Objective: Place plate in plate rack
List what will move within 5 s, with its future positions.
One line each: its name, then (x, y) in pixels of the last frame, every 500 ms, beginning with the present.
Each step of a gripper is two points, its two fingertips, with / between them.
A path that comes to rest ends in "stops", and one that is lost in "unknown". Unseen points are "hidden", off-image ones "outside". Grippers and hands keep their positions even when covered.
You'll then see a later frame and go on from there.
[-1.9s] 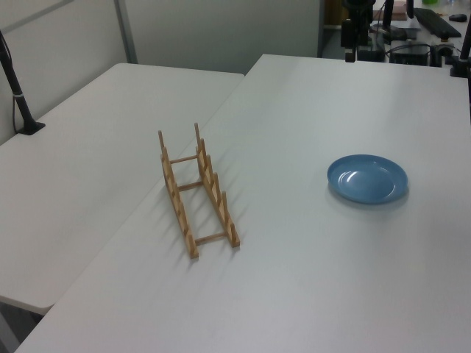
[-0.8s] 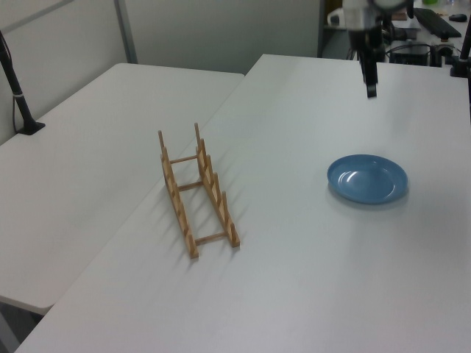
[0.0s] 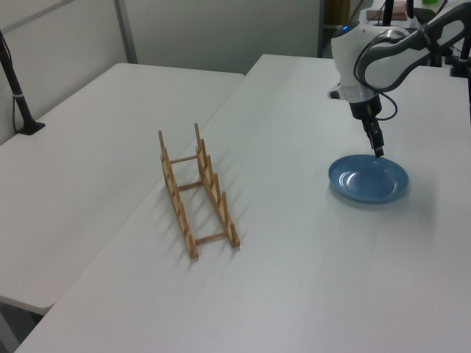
blue plate: (369, 178) (370, 179) (374, 179) (370, 177) (349, 155) (308, 118) (260, 99) (215, 86) (196, 104) (187, 129) (190, 150)
gripper: (377, 149)/(381, 157) (376, 150)/(379, 157) (375, 155)/(376, 161) (372, 157)/(372, 158) (350, 130)/(350, 130) (319, 92)/(318, 93) (279, 76)/(278, 77) (251, 66)/(250, 66) (235, 83)/(234, 84) (226, 107)/(224, 108) (225, 127)/(223, 128)

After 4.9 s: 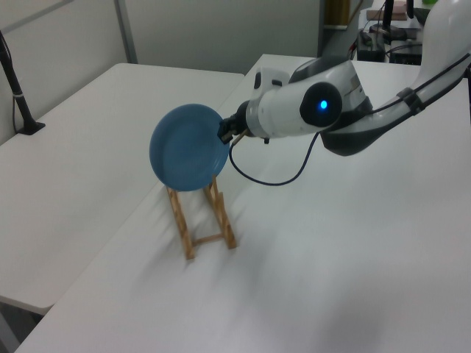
blue plate: (190, 148) (192, 164) (188, 152) (195, 144) (195, 141) (190, 137) (190, 148) (195, 158) (199, 161) stops
wooden plate rack: (195, 196) (185, 196) stops
gripper: (225, 124)/(223, 125) (226, 140)/(225, 141) (224, 130)/(223, 132) (232, 119)/(230, 120) (236, 123)/(235, 124) (231, 116)/(229, 117) (227, 131)/(226, 132) (234, 134)/(220, 143) (238, 132)/(215, 148) (234, 132)/(210, 147) (224, 130)/(197, 141)

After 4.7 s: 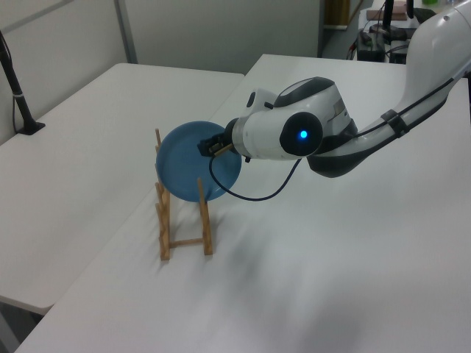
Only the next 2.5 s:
blue plate: (199, 161) (195, 162) (185, 164) stops
gripper: (230, 131)/(205, 144) (221, 133)/(194, 141) (214, 125)/(186, 128) (211, 113)/(181, 112) (224, 95)/(189, 93) (259, 87)/(228, 97)

